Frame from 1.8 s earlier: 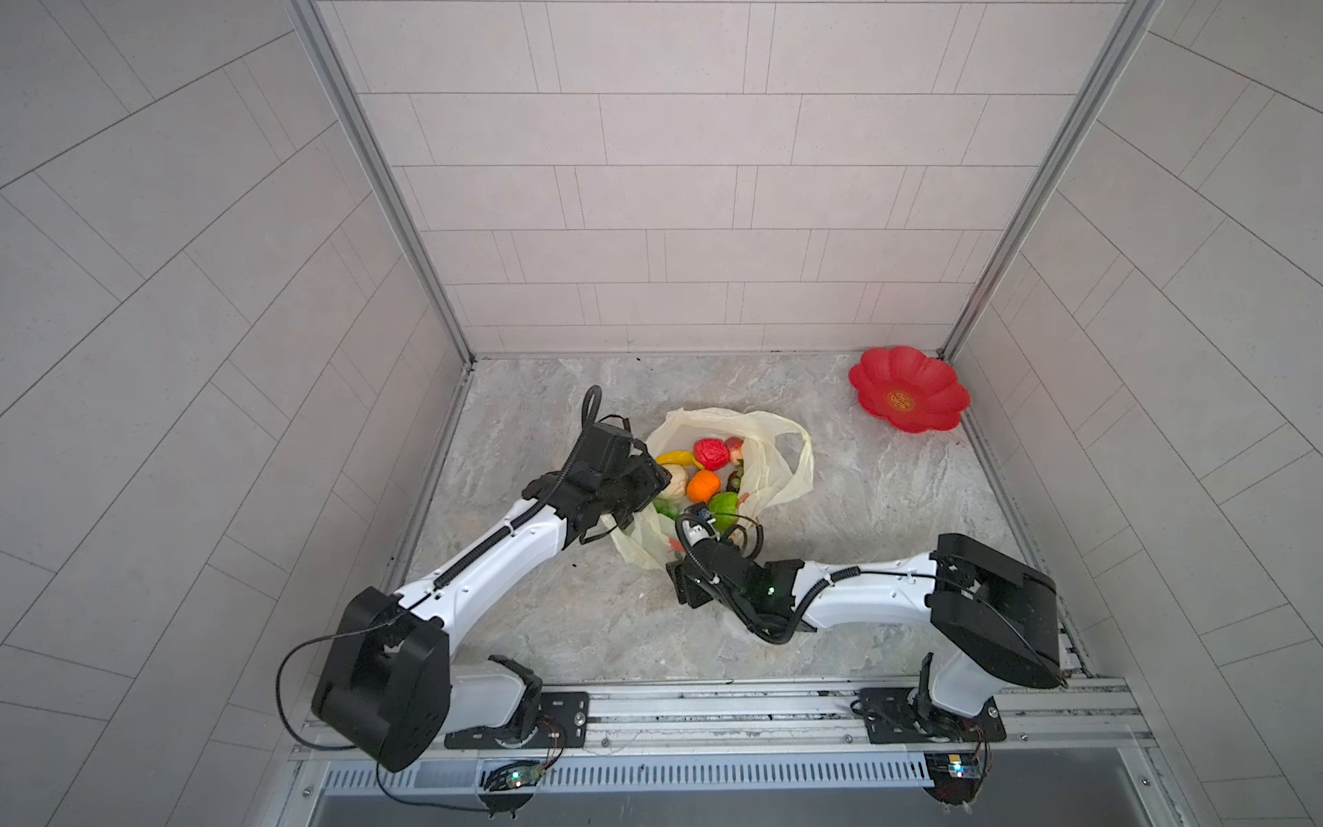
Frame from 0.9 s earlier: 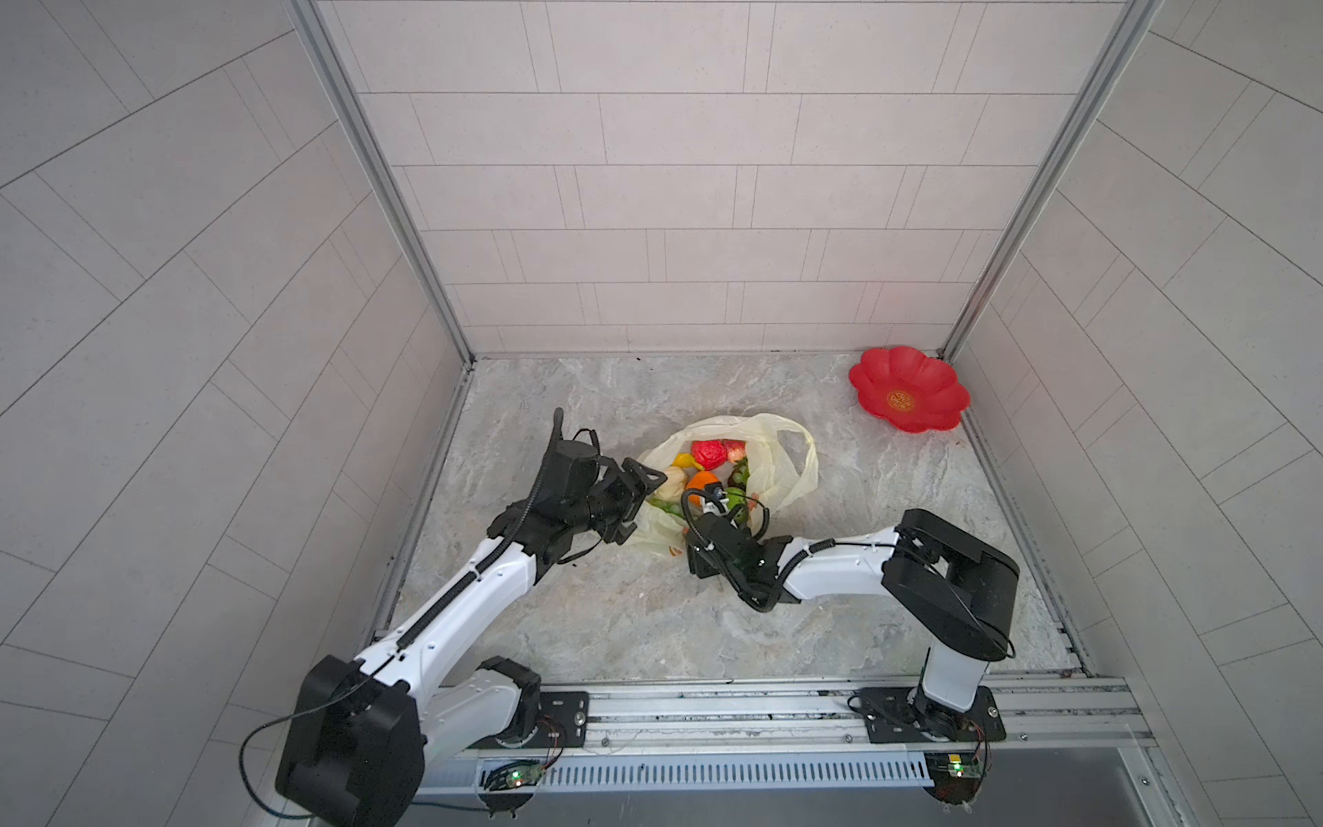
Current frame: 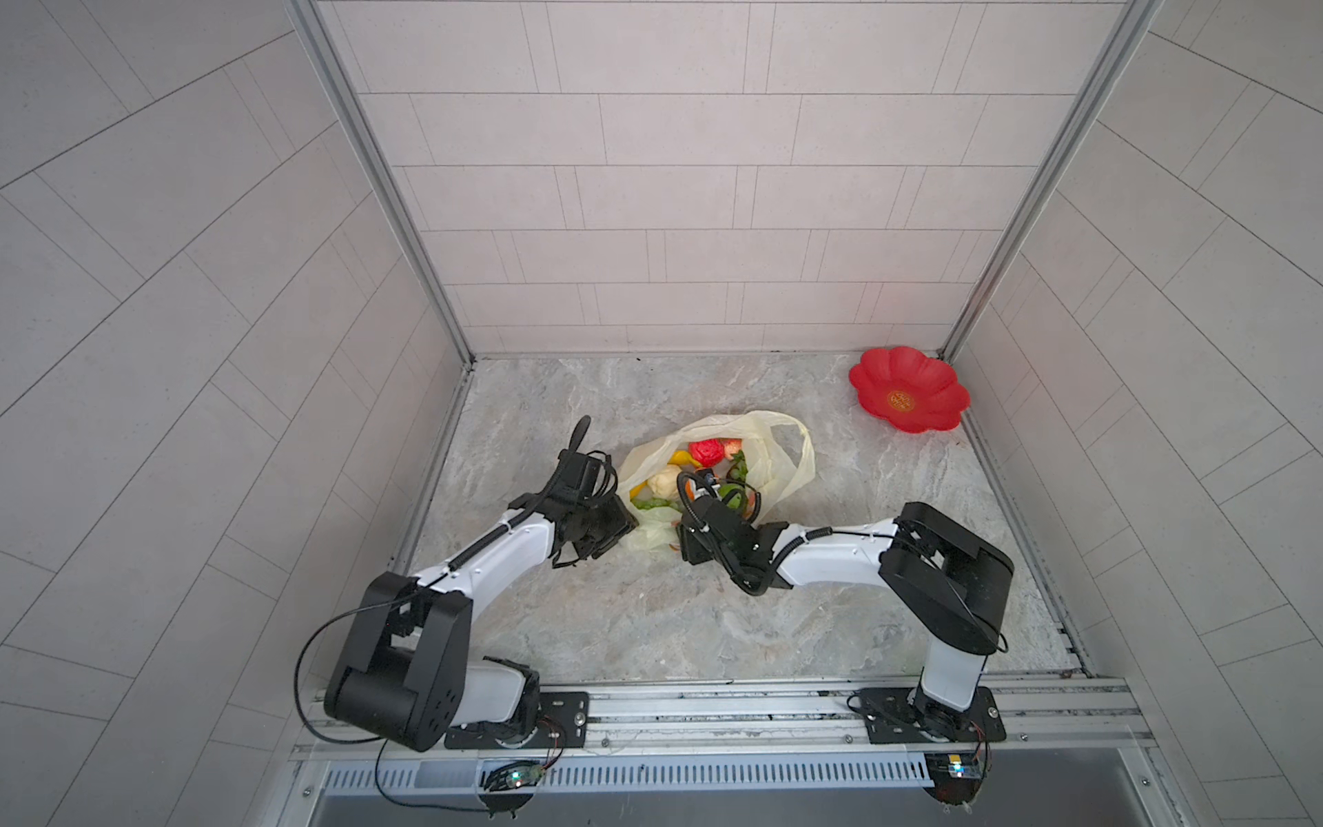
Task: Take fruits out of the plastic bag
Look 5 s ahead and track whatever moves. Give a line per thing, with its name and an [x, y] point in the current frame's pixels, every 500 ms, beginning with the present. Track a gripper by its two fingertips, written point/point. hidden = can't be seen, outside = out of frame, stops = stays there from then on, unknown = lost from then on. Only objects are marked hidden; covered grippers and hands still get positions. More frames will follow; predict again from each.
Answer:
red flower-shaped bowl: [907, 389] [907, 389] [907, 389] [907, 389] [907, 389] [907, 389] [907, 389] [907, 389] [905, 387] [892, 399] [857, 438]
bumpy green fruit: [730, 496] [719, 488] [709, 479] stops
right gripper: [680, 531]/[692, 523] [681, 508]/[688, 497] [682, 484]/[683, 470] [681, 467]/[680, 450] [680, 452]/[678, 432] [759, 439]/[761, 420] [858, 427]/[866, 411] [902, 422]/[910, 407] [903, 423]/[909, 411] [899, 436]/[904, 426] [880, 473]/[884, 464]

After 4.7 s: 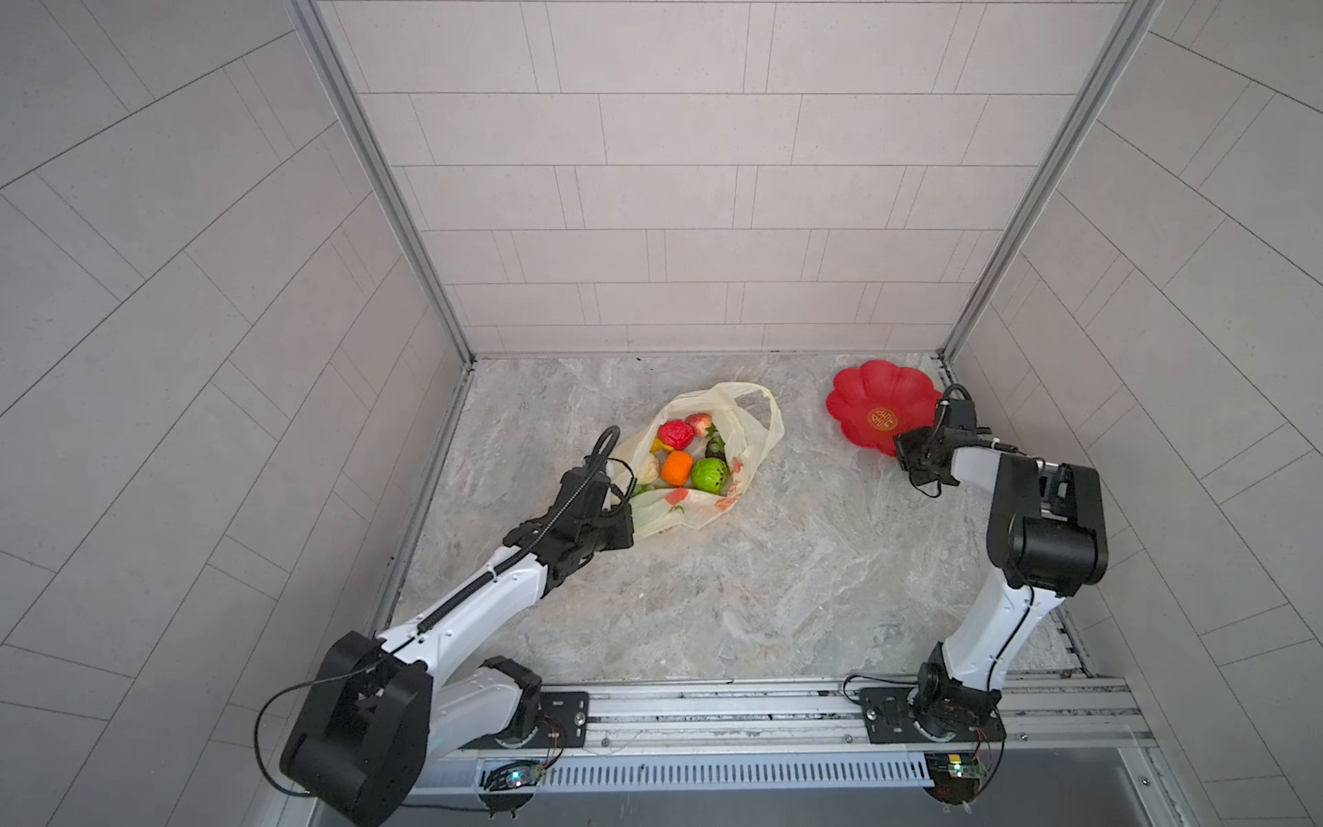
red flower-shaped bowl: [885, 407] [839, 458] [793, 509] [762, 564] [753, 576] stops
right gripper: [897, 445]/[901, 434] [868, 492]/[873, 484] [839, 540]/[845, 534] [817, 583]/[821, 575] [803, 588]/[808, 575] [805, 552]/[808, 533] [744, 505]/[745, 480] [704, 486]/[710, 460] [694, 485]/[708, 461] stops

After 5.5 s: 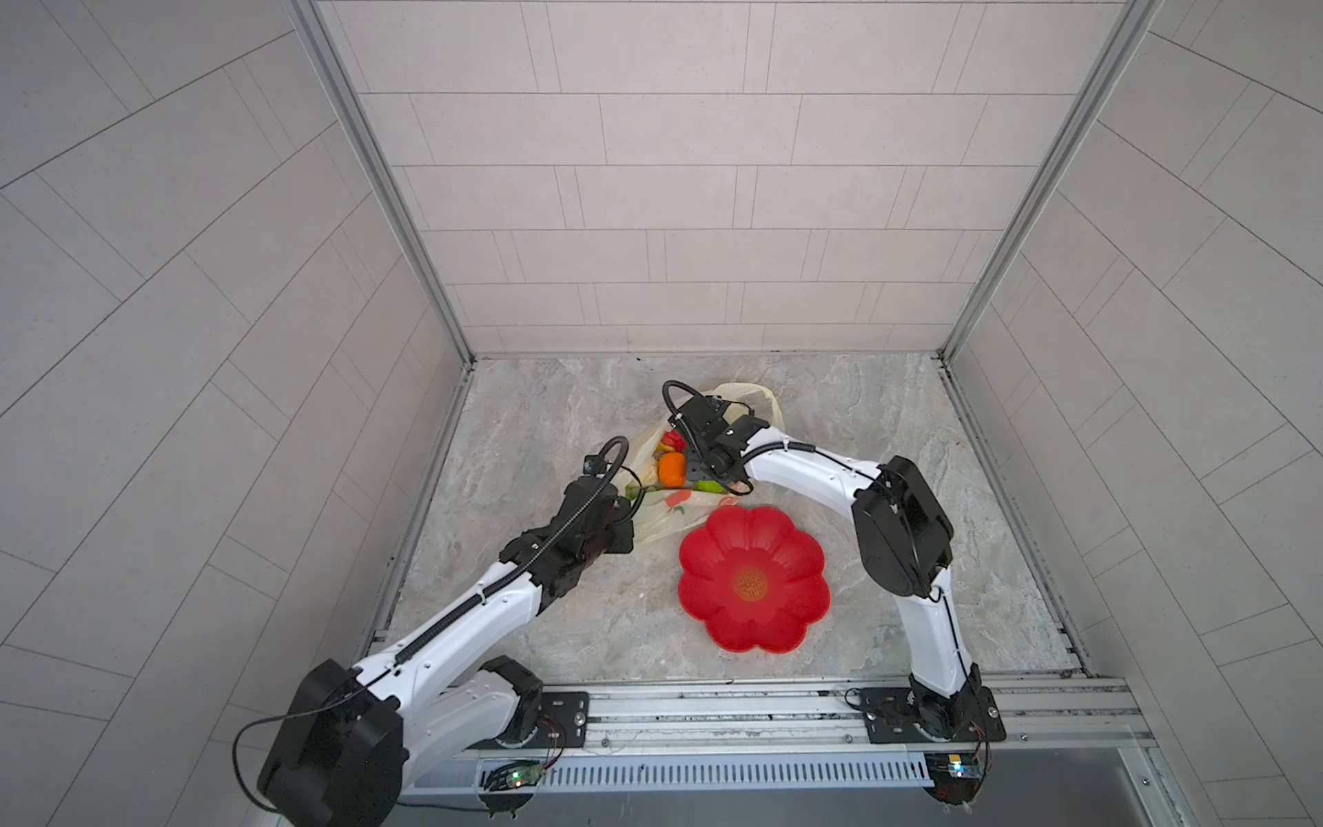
bumpy green fruit: [709, 476] [745, 489] [752, 533] [737, 564] [721, 570] [735, 571] stops
right gripper: [695, 482]/[713, 461] [736, 491]/[743, 469] [749, 537]/[746, 511] [736, 570]/[728, 543] [723, 576]/[711, 549] [736, 577]/[725, 550] [750, 579]/[738, 550] [739, 575]/[720, 546] stops

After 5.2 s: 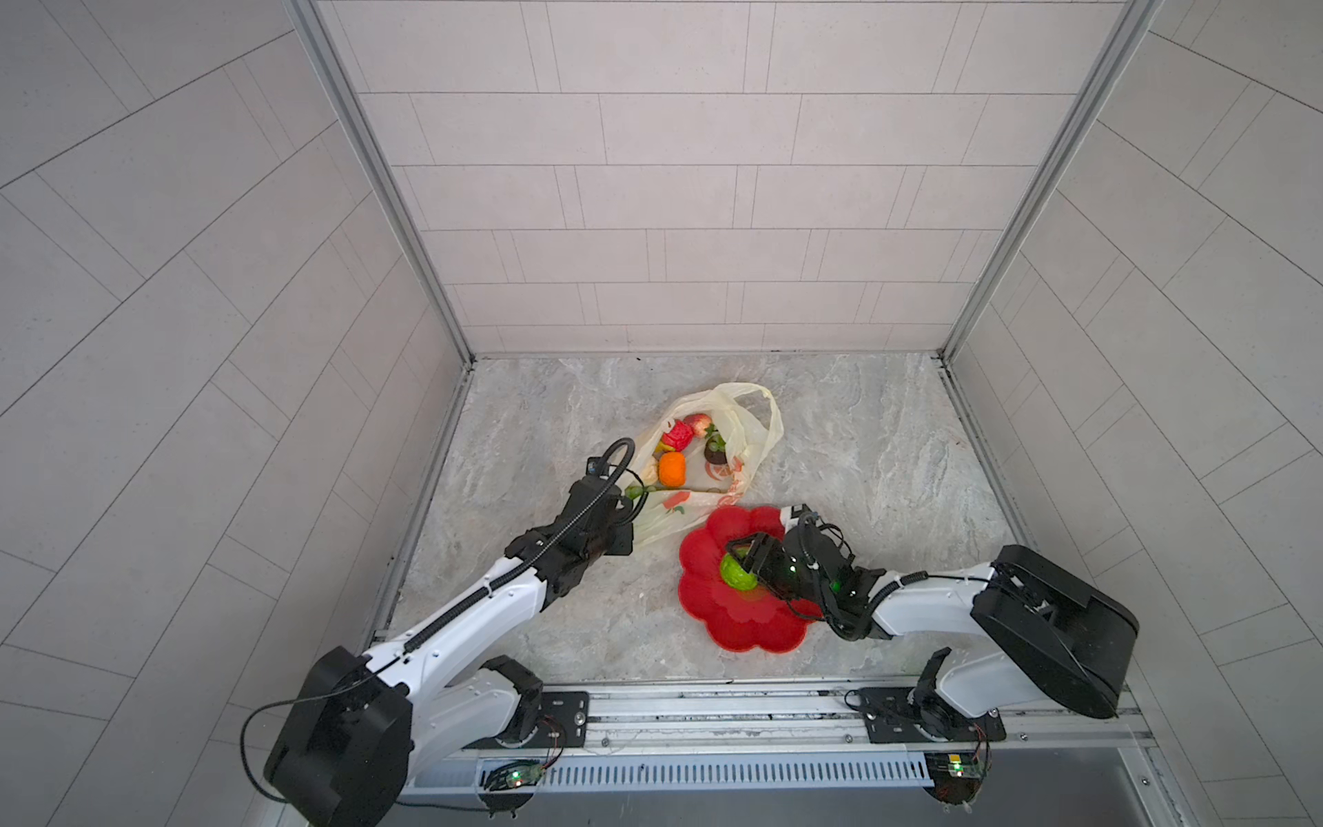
orange fruit: [672, 469] [672, 469] [672, 469] [672, 469] [672, 469] [672, 469] hidden [673, 473] [679, 472] [685, 473] [699, 465]
right gripper: [748, 573]/[730, 544] [750, 570]/[730, 541] [755, 569]/[733, 540] [757, 551]/[739, 524] [752, 523]/[742, 497] [691, 499]/[688, 471] [657, 486]/[659, 457] [657, 478]/[674, 456] [663, 476]/[683, 456] [668, 477]/[689, 456] [687, 470]/[695, 447]

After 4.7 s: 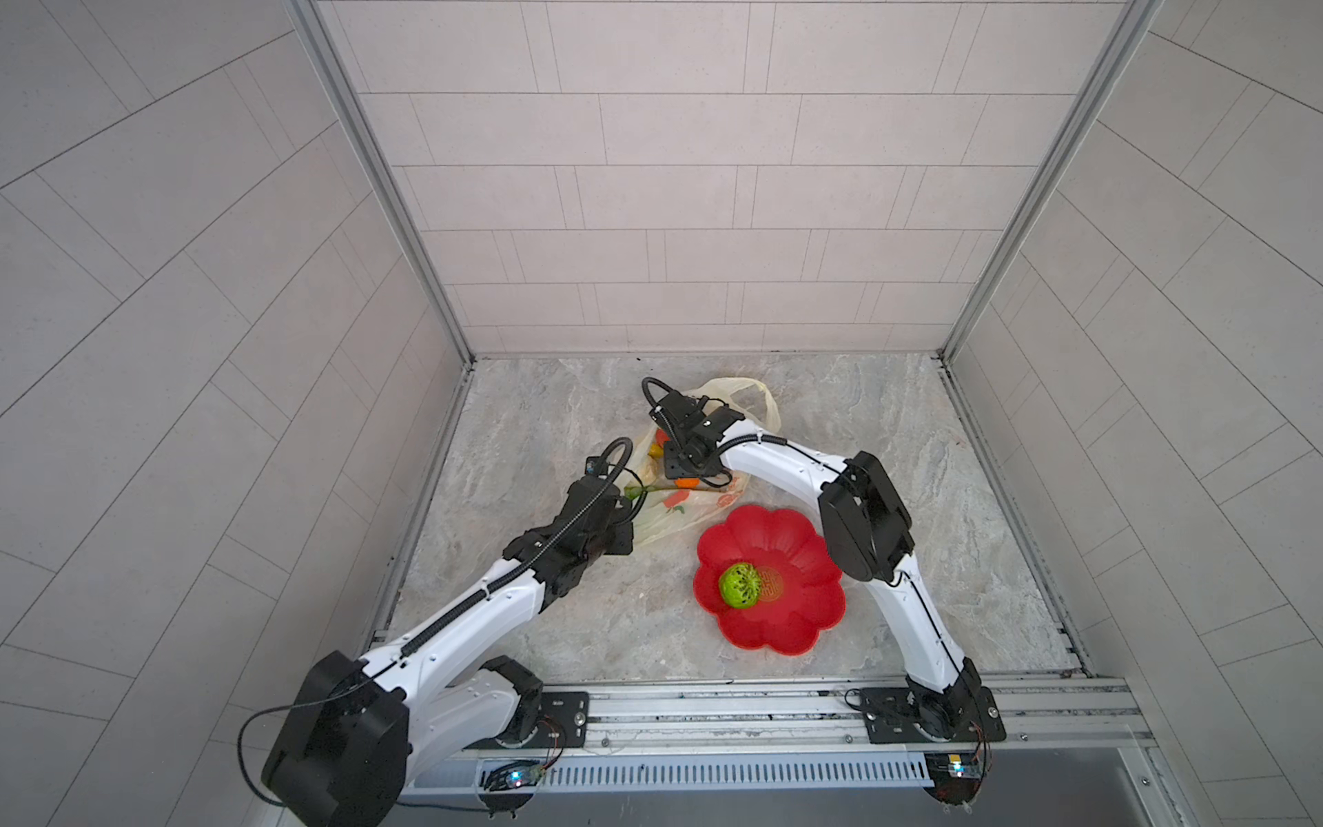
orange fruit: [686, 473] [707, 459] [749, 492] [786, 527] [793, 564] [781, 564] [764, 551] [776, 556] [779, 556] [769, 556] [765, 554]
right gripper: [670, 478]/[690, 457] [699, 465]/[699, 440] [748, 504]/[740, 478] [790, 544]/[775, 517] [797, 580]/[781, 553] [785, 574]/[770, 547] [770, 561]/[755, 536] [781, 564]/[766, 537] [787, 570]/[774, 541] [764, 567]/[755, 540] [759, 534]/[751, 504]

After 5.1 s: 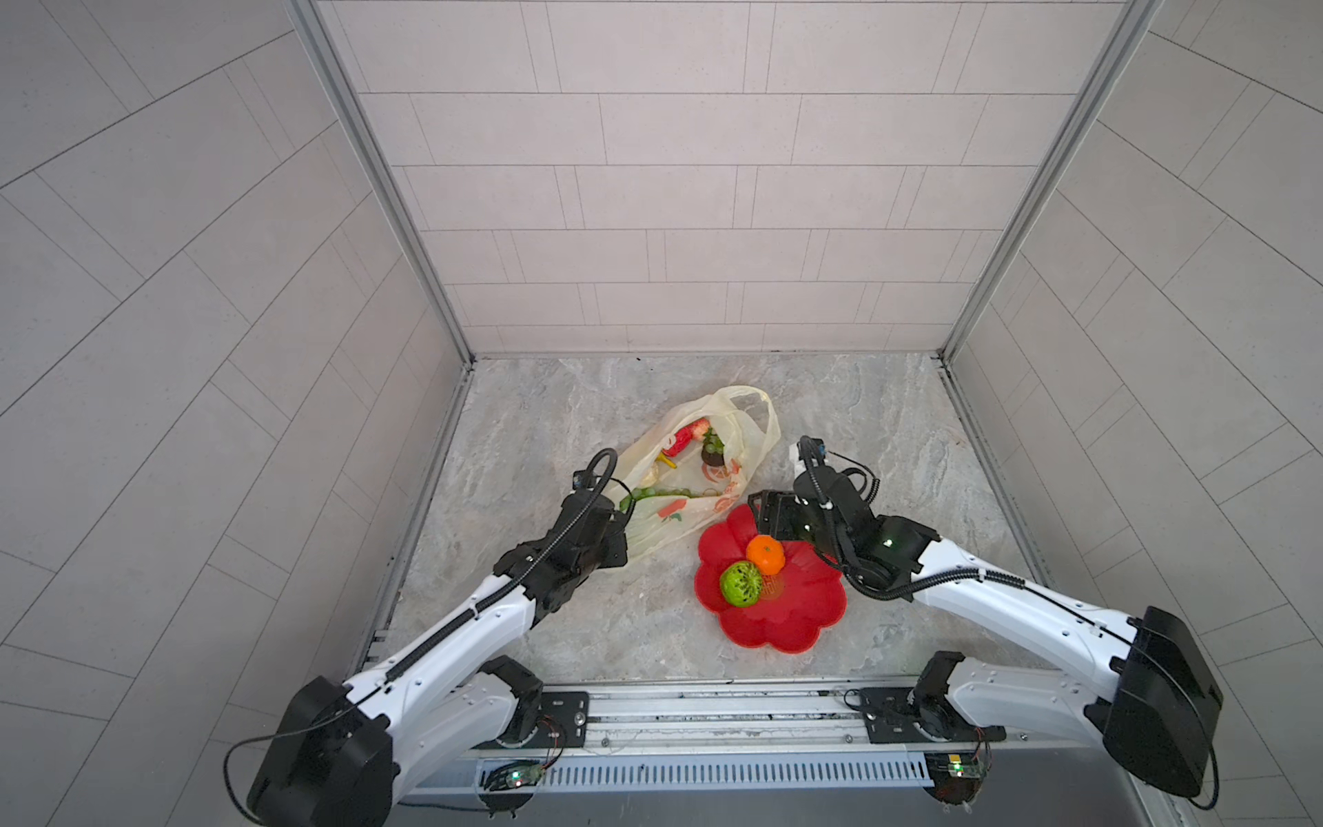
right gripper: [759, 529]/[750, 498] [718, 513]/[708, 485] [667, 504]/[654, 479] [634, 498]/[620, 473] [633, 494]/[621, 468] [637, 491]/[627, 465] [661, 489]/[648, 466] [716, 528]/[701, 502] [764, 570]/[745, 544] [785, 596]/[767, 572] [784, 598]/[770, 577]

